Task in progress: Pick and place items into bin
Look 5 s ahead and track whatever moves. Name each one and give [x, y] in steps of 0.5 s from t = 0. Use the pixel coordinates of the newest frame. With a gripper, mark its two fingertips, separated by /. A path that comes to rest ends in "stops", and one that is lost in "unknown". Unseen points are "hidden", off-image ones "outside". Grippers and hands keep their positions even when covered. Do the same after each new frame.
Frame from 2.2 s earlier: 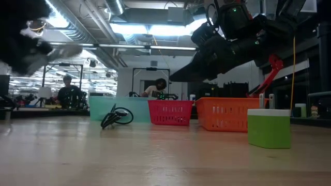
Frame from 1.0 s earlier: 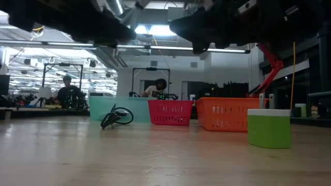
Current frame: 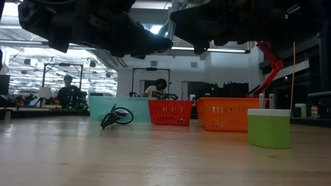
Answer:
white coiled cable: [173, 23] [174, 25] [173, 29] [171, 43] [169, 64] [170, 80] [172, 90] [174, 101] [173, 112] [172, 115] [172, 115]
robot's left gripper: [169, 45]/[169, 45] [171, 49]/[170, 48] [163, 54]/[160, 53] [123, 50]/[123, 49] [118, 70]/[118, 70] [117, 79]/[117, 79] [116, 80]/[116, 80] stops
robot's right gripper: [171, 18]/[166, 28] [169, 21]/[168, 24] [170, 24]/[169, 25] [169, 34]/[169, 35] [161, 71]/[161, 71] [162, 78]/[162, 79] [170, 89]/[170, 90] [172, 92]/[173, 93] [171, 91]/[174, 94] [170, 71]/[170, 74] [191, 53]/[186, 59]

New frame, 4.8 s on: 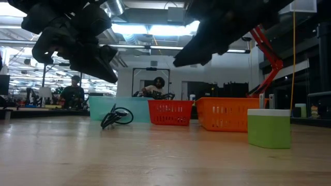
green wall charger: [269, 127] [269, 127] [269, 127] [269, 127] [269, 127] [269, 127] [269, 127] [269, 127] [269, 127] [268, 126] [261, 112]
robot's right gripper: [176, 60]/[174, 65] [245, 59]/[233, 69] [285, 71]/[272, 77] [287, 100]/[272, 102] [290, 104]/[274, 106] [283, 103]/[273, 104] [284, 100]/[272, 102] [292, 104]/[266, 108] [285, 129]/[257, 126] [278, 132]/[260, 129] [267, 124]/[255, 123]

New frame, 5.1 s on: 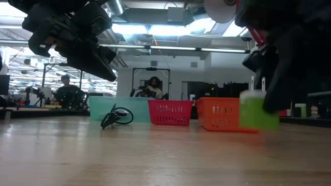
green wall charger: [260, 108] [244, 52] [230, 27] [229, 35] [233, 51] [231, 72] [229, 94] [227, 109] [226, 114] [226, 117] [226, 117]
robot's right gripper: [265, 113]/[254, 114] [255, 46]/[245, 54] [237, 28]/[231, 34] [233, 33]/[231, 37] [235, 53]/[235, 54] [231, 88]/[231, 86] [234, 105]/[234, 102] [231, 106]/[232, 101] [225, 89]/[225, 87] [227, 59]/[227, 59] [215, 56]/[215, 56]

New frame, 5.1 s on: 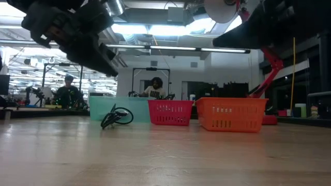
black coiled cable: [116, 117] [116, 117] [116, 117] [116, 117] [116, 117] [117, 117] [118, 117] [118, 110] [118, 97] [118, 84] [125, 35]
robot's left gripper: [115, 76]/[114, 76] [123, 55]/[123, 55] [129, 34]/[129, 34] [121, 65]/[122, 65] [114, 72]/[118, 68] [107, 99]/[117, 97] [108, 116]/[119, 116] [107, 124]/[118, 124] [109, 127]/[112, 128] [98, 97]/[99, 97] [103, 50]/[103, 49]

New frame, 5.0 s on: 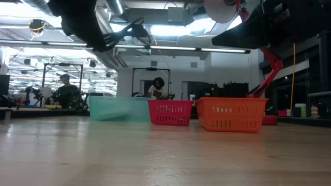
black coiled cable: [125, 35] [151, 22] [162, 38] [169, 58] [173, 74] [175, 90] [179, 86] [175, 87] [173, 103] [172, 108] [171, 109]
robot's left gripper: [103, 50]/[103, 49] [131, 43]/[131, 42] [145, 59]/[145, 58] [155, 71]/[156, 70] [163, 90]/[164, 90] [163, 99]/[165, 99] [166, 93]/[168, 92] [161, 93]/[163, 93] [160, 93]/[163, 92] [160, 93]/[165, 92] [163, 75]/[165, 75]
robot's right gripper: [213, 42]/[213, 42] [213, 41]/[213, 42] [213, 41]/[213, 41] [213, 42]/[213, 42] [213, 46]/[213, 46] [214, 51]/[214, 51] [215, 51]/[215, 52] [216, 57]/[216, 57] [216, 57]/[216, 57] [216, 57]/[216, 57] [221, 50]/[221, 50]

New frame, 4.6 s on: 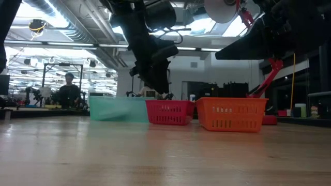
robot's left gripper: [160, 93]/[165, 92] [164, 62]/[165, 61] [141, 41]/[141, 41] [115, 55]/[115, 55] [100, 48]/[100, 48] [91, 50]/[91, 50] [88, 50]/[88, 50] [89, 52]/[89, 52] stops
robot's right gripper: [216, 57]/[216, 57] [225, 38]/[225, 38] [242, 30]/[242, 30] [221, 38]/[221, 38] [236, 43]/[236, 43] [246, 45]/[246, 45] [255, 43]/[255, 43] [262, 57]/[262, 57] [265, 53]/[265, 53] stops

